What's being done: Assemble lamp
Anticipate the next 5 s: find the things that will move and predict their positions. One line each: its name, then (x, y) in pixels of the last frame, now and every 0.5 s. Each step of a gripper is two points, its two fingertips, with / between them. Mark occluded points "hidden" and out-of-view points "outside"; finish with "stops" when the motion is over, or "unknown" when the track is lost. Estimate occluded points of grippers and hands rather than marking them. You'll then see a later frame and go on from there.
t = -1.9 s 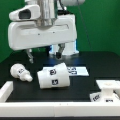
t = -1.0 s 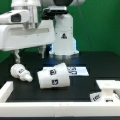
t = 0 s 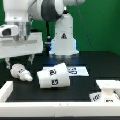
white lamp bulb: (20, 72) (20, 72) (20, 70) (25, 67) (27, 60) (34, 56) (42, 53) (55, 48) (65, 52) (75, 62) (87, 72)
gripper: (10, 69)/(26, 66) (12, 76)/(28, 72) (15, 75)/(25, 73) (22, 69)/(32, 68) (23, 62)/(33, 62) (35, 58)/(43, 57) (47, 54)/(50, 52) (61, 48)/(58, 48) (80, 51)/(71, 51) (88, 68)/(77, 68) (92, 72)/(81, 72)

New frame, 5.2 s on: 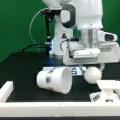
white lamp bulb: (93, 75) (93, 79) stops
white lamp shade: (56, 80) (31, 89) (18, 89) stops
gripper: (99, 76)/(88, 77) (97, 79)/(86, 79) (97, 80)/(86, 81) (100, 80)/(82, 82) (103, 78)/(83, 79) (105, 68)/(86, 69) (106, 67)/(91, 67) (105, 68)/(97, 67) (96, 67)/(104, 65) (89, 68)/(104, 65) (93, 70)/(114, 66)

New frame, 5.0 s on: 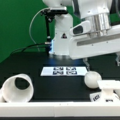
white lamp bulb: (93, 80) (93, 80) (93, 80) (93, 80) (93, 80) (94, 80) (95, 80) (96, 80) (97, 76) (98, 72) (100, 65)
gripper: (93, 70)/(114, 66) (90, 70)/(111, 67) (89, 70)/(109, 68) (84, 72)/(103, 71) (84, 75)/(104, 74) (85, 78)/(105, 76) (86, 82)/(106, 79) (89, 82)/(105, 80) (89, 79)/(105, 76) (91, 69)/(109, 66) (89, 60)/(108, 56)

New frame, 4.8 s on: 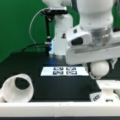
white lamp bulb: (99, 70) (103, 59) (106, 49) (106, 48) (108, 56) (109, 63) (109, 66) (108, 67) (107, 67) (108, 68) (109, 68)
gripper: (91, 70)/(108, 67) (90, 48)/(110, 44) (92, 45)/(113, 41) (97, 43)/(119, 39) (99, 54)/outside (99, 60)/outside (99, 63)/outside (97, 63)/outside (97, 63)/outside (98, 66)/outside (100, 66)/outside

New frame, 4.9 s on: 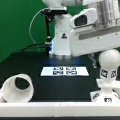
white lamp base: (106, 92) (108, 92) (108, 92) (109, 93) (109, 93) (109, 93) (109, 93) (109, 93) (109, 93) stops
gripper: (100, 66)/outside (102, 65)/outside (107, 64)/outside (99, 63)/outside (98, 63)/outside (97, 65)/(119, 60) (98, 64)/(119, 61) (101, 63)/(119, 62) (104, 62)/(119, 63) (101, 64)/outside (100, 66)/outside

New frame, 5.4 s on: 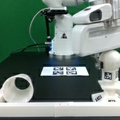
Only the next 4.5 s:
white lamp bulb: (110, 69) (110, 69) (110, 69) (110, 69) (110, 69) (111, 69) (113, 68) (111, 69) (112, 69) (109, 69)
gripper: (102, 68)/(119, 63) (100, 66)/outside (103, 65)/outside (100, 65)/outside (102, 67)/outside (106, 67)/outside (103, 65)/outside (100, 65)/(119, 66) (99, 66)/outside (99, 67)/outside

